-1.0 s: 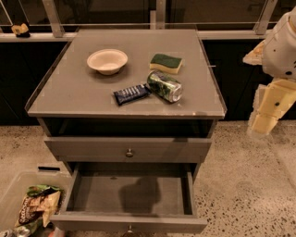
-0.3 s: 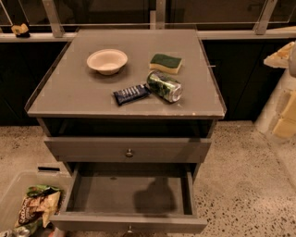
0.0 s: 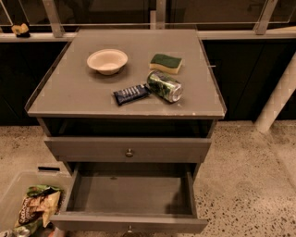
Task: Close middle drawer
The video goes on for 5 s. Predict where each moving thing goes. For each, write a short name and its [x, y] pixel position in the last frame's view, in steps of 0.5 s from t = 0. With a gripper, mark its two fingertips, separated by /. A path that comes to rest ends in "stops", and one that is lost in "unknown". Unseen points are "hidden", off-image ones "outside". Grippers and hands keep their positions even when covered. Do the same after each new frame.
gray drawer with metal knob: [130, 196] [130, 196] [130, 196] [130, 196] [130, 196] [130, 196] [130, 196] [130, 196] [130, 196] [131, 195] [131, 190]
robot gripper: outside [289, 138]/[287, 212] [265, 158]/[267, 225] [238, 180]/[247, 235] [232, 184]/[242, 235] [216, 197]/[228, 235] outside outside outside [184, 233]/[197, 235] [183, 223]/[196, 235]

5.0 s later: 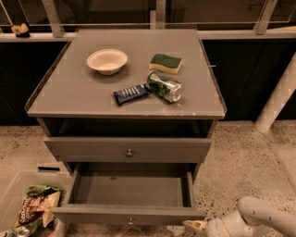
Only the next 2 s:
gray drawer with metal knob: [131, 190] [132, 174] [133, 167] [133, 164] [134, 161]
robot gripper: [183, 223]/[196, 235] [183, 205]/[197, 235] [184, 193]/[197, 231] [185, 185]/[195, 223] [186, 177]/[194, 214]

